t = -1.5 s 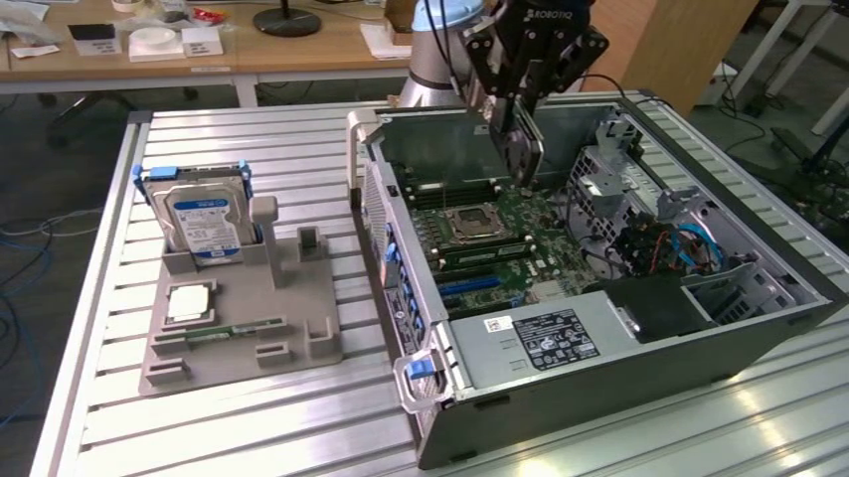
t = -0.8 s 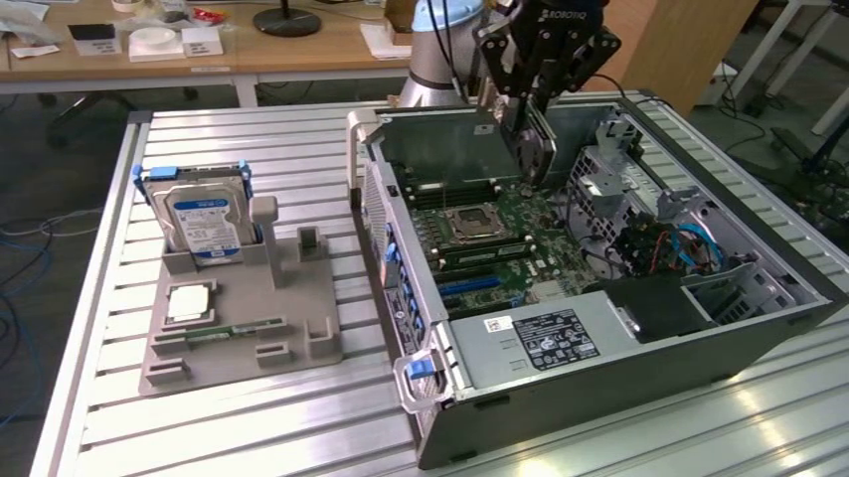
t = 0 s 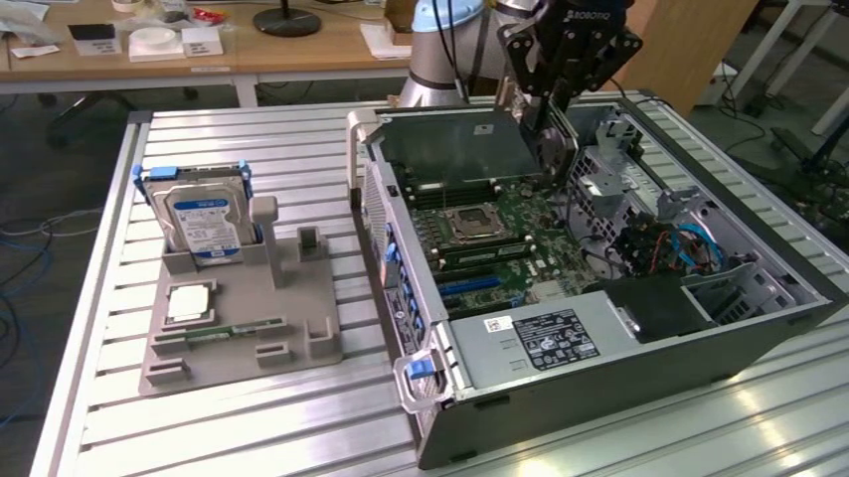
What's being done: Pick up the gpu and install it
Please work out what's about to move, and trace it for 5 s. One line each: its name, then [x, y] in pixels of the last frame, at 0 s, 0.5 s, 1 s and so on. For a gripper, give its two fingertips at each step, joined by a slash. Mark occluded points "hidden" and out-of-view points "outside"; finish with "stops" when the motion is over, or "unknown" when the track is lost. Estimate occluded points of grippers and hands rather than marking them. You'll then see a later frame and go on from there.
graphics card: [544, 135] [547, 135] [550, 135] [555, 134] [559, 133] [563, 132] [567, 130] [571, 130] [573, 130] stops
gripper: [547, 122]/[532, 122] [553, 121]/[538, 122] [553, 121]/[538, 122] [555, 121]/[541, 122] [560, 121]/[545, 121] [566, 120]/[551, 121] [571, 120]/[556, 120] [576, 120]/[561, 120] [579, 119]/[565, 120] stops

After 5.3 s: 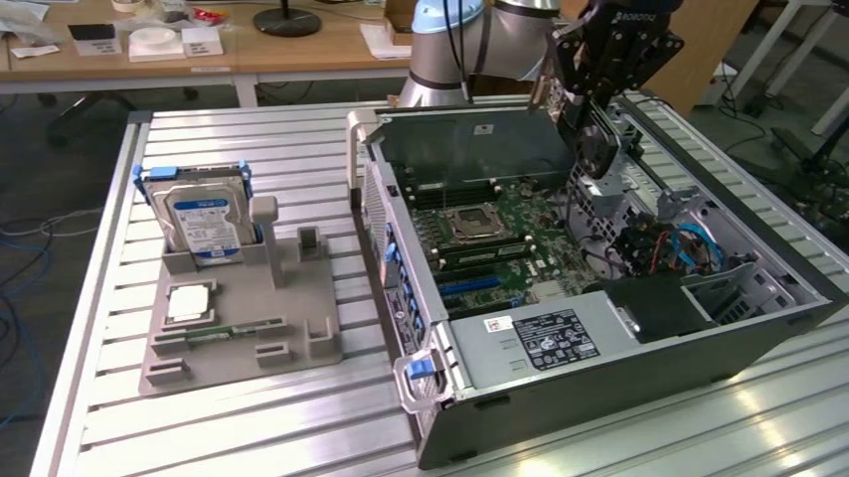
graphics card: [582, 129] [587, 128] [592, 127] [597, 126] [602, 126] [610, 125] [619, 124] stops
gripper: [588, 119]/[574, 119] [591, 119]/[576, 119] [593, 119]/[579, 119] [602, 118]/[588, 119] [610, 117]/[597, 118] [619, 117]/[606, 117] [628, 116]/[615, 116] [634, 115]/[621, 115] [633, 114]/[620, 115] [630, 119]/[617, 120] [629, 120]/[616, 121]

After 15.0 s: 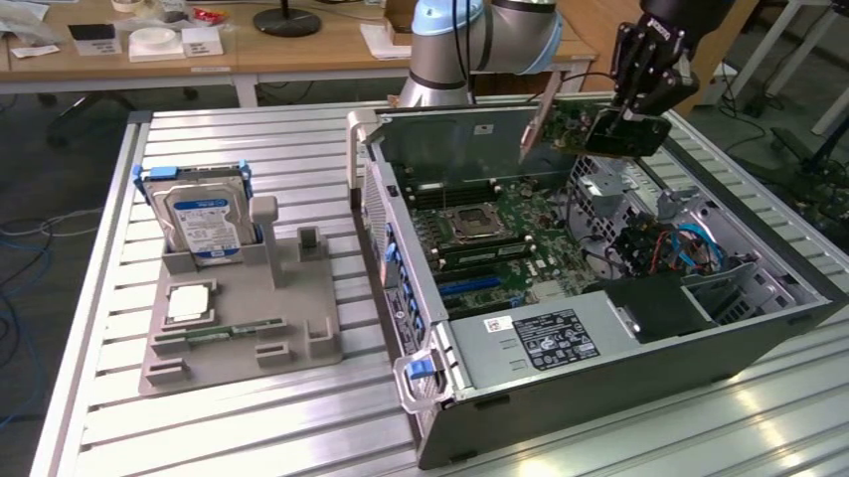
graphics card: [600, 130] [599, 132] [598, 134] [598, 136] [597, 138] [595, 140] [591, 142] [588, 144] [584, 145] [581, 149] [577, 154]
gripper: [611, 122]/[616, 131] [611, 122]/[616, 131] [610, 122]/[616, 131] [612, 124]/[620, 133] [610, 126]/[617, 135] [600, 129]/[607, 138] [596, 133]/[603, 142] [594, 135]/[601, 144] [593, 134]/[600, 143] [591, 135]/[597, 144] [586, 142]/[593, 151]

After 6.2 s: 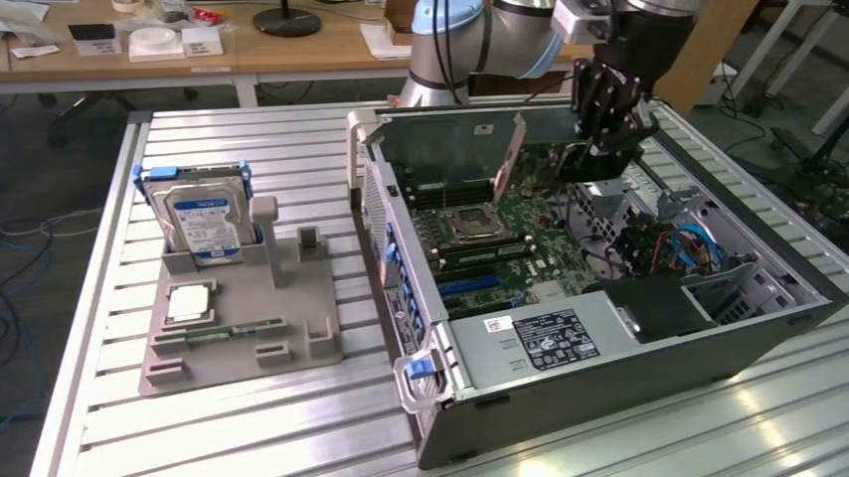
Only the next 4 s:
graphics card: [568, 164] [565, 166] [562, 168] [558, 171] [553, 173] [549, 176] [544, 179] [540, 184] [535, 189]
gripper: [577, 154]/[584, 163] [574, 158]/[581, 167] [574, 158]/[580, 168] [568, 159]/[573, 169] [558, 161]/[564, 170] [558, 165]/[564, 174] [555, 170]/[560, 180] [550, 176]/[556, 186] [546, 181]/[552, 191]

